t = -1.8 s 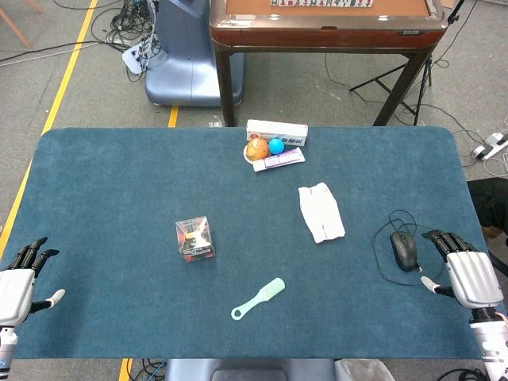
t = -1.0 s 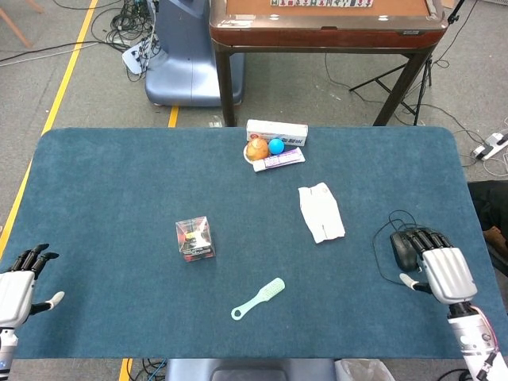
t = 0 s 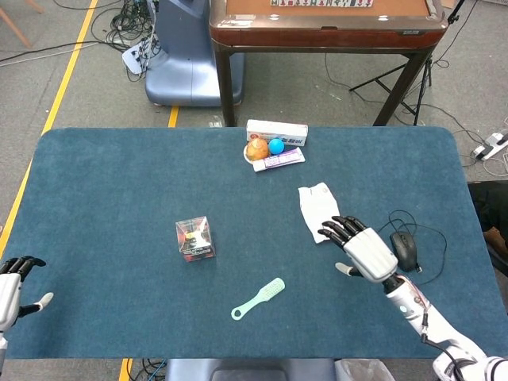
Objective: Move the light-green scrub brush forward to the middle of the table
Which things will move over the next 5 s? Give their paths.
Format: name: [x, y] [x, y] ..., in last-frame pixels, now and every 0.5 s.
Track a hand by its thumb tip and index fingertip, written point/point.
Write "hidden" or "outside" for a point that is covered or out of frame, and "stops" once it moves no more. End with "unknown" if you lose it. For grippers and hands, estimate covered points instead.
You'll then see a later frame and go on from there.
light-green scrub brush: [259, 298] [259, 298] [259, 298] [259, 298] [259, 298] [259, 298] [259, 298] [259, 298] [259, 295] [260, 292] [262, 288]
left robot hand: [52, 294]/[45, 264] [44, 294]/[36, 265] [36, 293]/[26, 265] [28, 293]/[17, 271] [23, 293]/[11, 277] [18, 292]/[5, 279] [15, 292]/[1, 279] [11, 292]/[0, 279] [8, 292]/[0, 279] stops
right robot hand: [336, 264]/[318, 231] [310, 276]/[284, 244] [300, 286]/[268, 255] [290, 292]/[255, 262] [280, 296]/[245, 268] [270, 300]/[235, 272] [265, 302]/[231, 273] [263, 302]/[229, 272] [264, 299]/[231, 267] [266, 294]/[234, 261] [268, 289]/[238, 255]

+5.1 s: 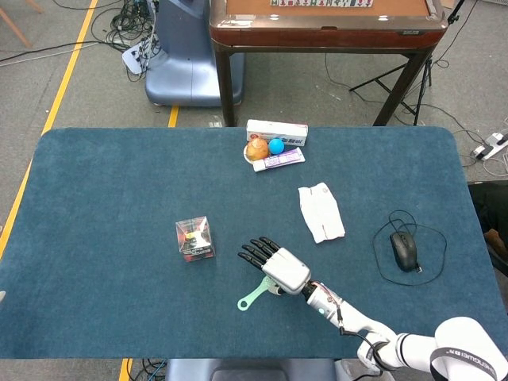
light-green scrub brush: [263, 287] [264, 284] [265, 283] [265, 282] [267, 279] [269, 272] [271, 264] [269, 256] [266, 250] [263, 245] [261, 241]
right robot hand: [268, 288]/[238, 254] [270, 285]/[241, 249] [273, 282]/[243, 245] [274, 279]/[245, 242] [276, 275]/[249, 238] [279, 267]/[253, 229] [281, 257]/[255, 217] [279, 248]/[255, 207] [275, 241]/[253, 199] [271, 236]/[250, 192] [269, 234]/[251, 189]

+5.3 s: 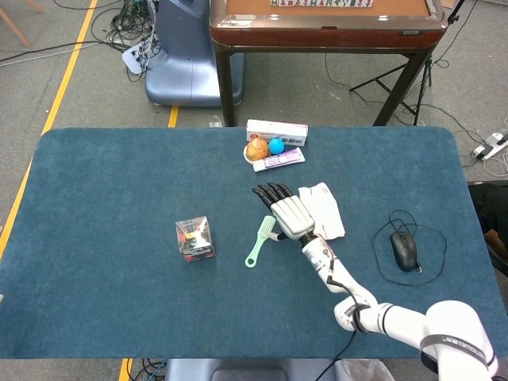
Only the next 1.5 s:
left robot hand: [2, 296]/[0, 283] [13, 293]/[0, 280] [32, 286]/[20, 273] [47, 284]/[36, 270]
right robot hand: [269, 235]/[252, 190] [326, 236]/[313, 187] [396, 251]/[400, 196] [432, 264]/[448, 207]

